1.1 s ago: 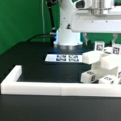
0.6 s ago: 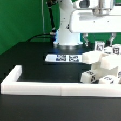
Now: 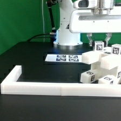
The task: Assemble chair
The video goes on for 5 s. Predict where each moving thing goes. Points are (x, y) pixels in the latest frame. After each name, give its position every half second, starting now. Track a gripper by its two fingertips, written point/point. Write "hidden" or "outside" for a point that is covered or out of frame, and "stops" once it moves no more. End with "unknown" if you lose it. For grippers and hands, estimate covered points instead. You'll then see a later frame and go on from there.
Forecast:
white cube nut with tags: (99, 46) (99, 46) (99, 46) (100, 46) (101, 46) (102, 46) stops
gripper: (94, 46)/(103, 46) (95, 46)/(103, 46) (96, 45)/(103, 46) (97, 45)/(103, 47) (100, 45)/(103, 47) (101, 45)/(105, 47) (97, 45)/(109, 48) (95, 45)/(113, 47) (93, 46)/(113, 46) (97, 46)/(109, 46) (99, 46)/(107, 46)

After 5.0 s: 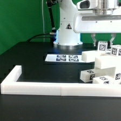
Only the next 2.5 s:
white cube nut with tags: (103, 46) (102, 46) (103, 46) (104, 46) (105, 46) (106, 46)
gripper: (99, 46)/(107, 46) (99, 46)/(107, 46) (101, 46)/(107, 47) (103, 45)/(108, 47) (105, 45)/(109, 47) (104, 44)/(111, 47)

